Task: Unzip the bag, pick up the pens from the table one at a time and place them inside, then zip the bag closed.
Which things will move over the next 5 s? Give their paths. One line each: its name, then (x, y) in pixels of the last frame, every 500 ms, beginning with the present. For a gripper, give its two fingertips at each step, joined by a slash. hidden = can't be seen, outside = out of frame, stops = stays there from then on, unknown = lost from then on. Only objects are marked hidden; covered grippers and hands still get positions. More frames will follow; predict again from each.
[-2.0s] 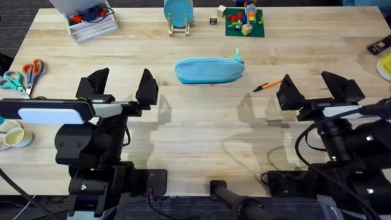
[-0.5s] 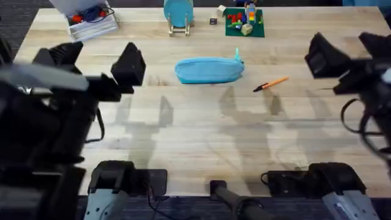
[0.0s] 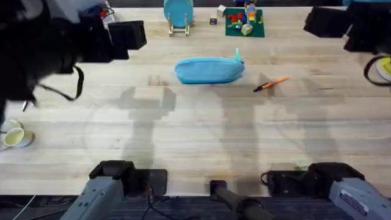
robot's left gripper: (89, 30)/(132, 29) (109, 34)/(146, 32) (123, 45)/(155, 43) (123, 49)/(155, 47) (129, 44)/(158, 49) (125, 12)/(150, 31) (136, 14)/(155, 36) (157, 21)/(167, 44) (164, 31)/(171, 52) (172, 44)/(176, 65) (181, 54)/(184, 73)
robot's right gripper: (313, 16)/(354, 18) (295, 33)/(330, 35) (291, 36)/(325, 37) stops

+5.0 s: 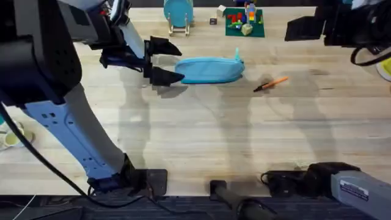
robot's left gripper: (181, 54)/(184, 73) (186, 55)/(187, 74) (186, 59)/(187, 69) (187, 64)/(187, 64) stops
robot's right gripper: (291, 36)/(325, 37) (291, 36)/(326, 37) (291, 36)/(325, 37) (290, 43)/(324, 45) (289, 44)/(323, 46) (269, 43)/(301, 41) (242, 38)/(270, 39) (231, 47)/(256, 51) (227, 55)/(249, 57) (228, 58)/(244, 59) (234, 58)/(240, 59)

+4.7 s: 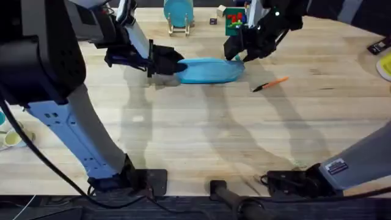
robot's right gripper: (230, 58)/(243, 59) (235, 59)/(239, 59) (238, 59)/(238, 59) (239, 60)/(239, 60) (240, 54)/(240, 54) (240, 50)/(241, 50) (241, 49)/(241, 49) (238, 48)/(238, 48) (230, 44)/(230, 43) (218, 45)/(218, 44) (217, 45)/(217, 45)

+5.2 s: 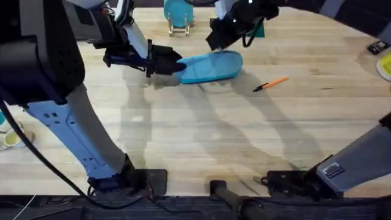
robot's right gripper: (214, 45)/(214, 45) (203, 47)/(203, 47) (199, 48)/(199, 48) (186, 52)/(186, 52) (179, 51)/(180, 51) (172, 48)/(172, 48) (167, 46)/(167, 46) (165, 45)/(165, 45) (161, 48)/(171, 41) (186, 39)/(210, 26) (225, 33)/(251, 18)

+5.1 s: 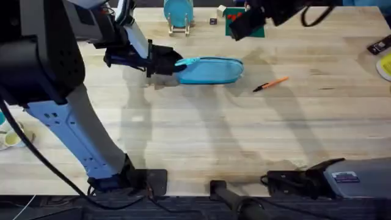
robot's right gripper: (232, 33)/(258, 16) (247, 33)/(275, 12) (245, 34)/(272, 13) (230, 56)/(244, 26) (208, 66)/(215, 38) (199, 67)/(203, 37) (193, 72)/(195, 44) (188, 75)/(189, 48) (186, 73)/(186, 50) (186, 76)/(186, 56) (185, 73)/(185, 55)

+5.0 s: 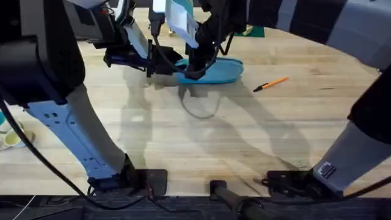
robot's right gripper: (185, 73)/(185, 55) (189, 69)/(189, 55) (189, 61)/(189, 60) (189, 60)/(189, 60) (189, 55)/(189, 55) (189, 54)/(189, 54) (188, 54)/(188, 54) (182, 49)/(182, 49) (174, 47)/(174, 47) (170, 49)/(170, 49) (168, 48)/(168, 48)

